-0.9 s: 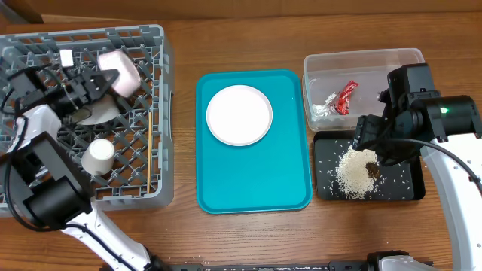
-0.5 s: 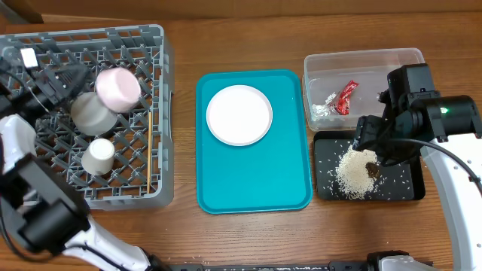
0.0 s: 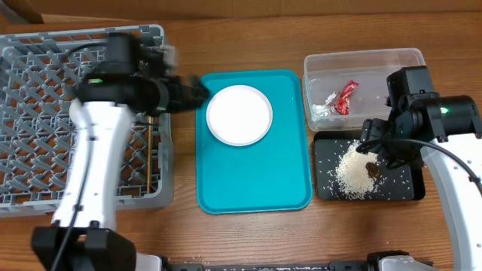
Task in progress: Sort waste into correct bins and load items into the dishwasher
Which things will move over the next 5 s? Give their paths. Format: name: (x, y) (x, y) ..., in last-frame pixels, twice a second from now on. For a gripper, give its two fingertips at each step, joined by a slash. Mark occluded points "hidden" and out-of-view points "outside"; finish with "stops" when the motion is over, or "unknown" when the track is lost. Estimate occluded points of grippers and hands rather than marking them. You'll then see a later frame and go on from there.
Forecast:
white round plate: (239, 115) (239, 115) (218, 130) (177, 88) (158, 77) (155, 87) (154, 96) stops
robot's left gripper: (172, 101)/(203, 92) (240, 133)/(270, 144) (250, 143)/(250, 143) (218, 74)/(218, 74) (159, 62)/(160, 62) (136, 85)/(152, 68) (95, 119)/(136, 104) (110, 148)/(155, 141) (105, 199)/(155, 194) (107, 206)/(156, 200) (108, 206)/(156, 200)
robot's right gripper: (364, 146)/(397, 155) (385, 136)/(423, 156) (396, 138)/(433, 163) (396, 139)/(433, 163) (396, 139)/(433, 163) (396, 138)/(433, 163) (323, 113)/(360, 115) (343, 122)/(385, 124) (360, 159)/(405, 161) (365, 156)/(410, 157) (366, 146)/(409, 142)

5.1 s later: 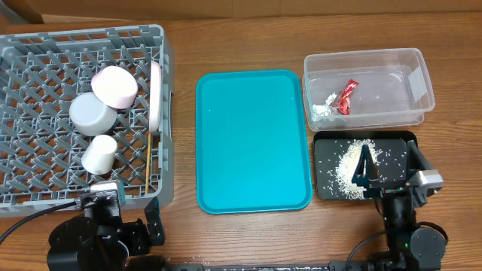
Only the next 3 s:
robot's left gripper: (108, 206)/(156, 200) (108, 206)/(156, 200) (108, 206)/(156, 200) (130, 171)/(173, 171) (139, 157)/(179, 159) stops
robot's right gripper: (365, 145)/(408, 143) (350, 154)/(390, 149) stops

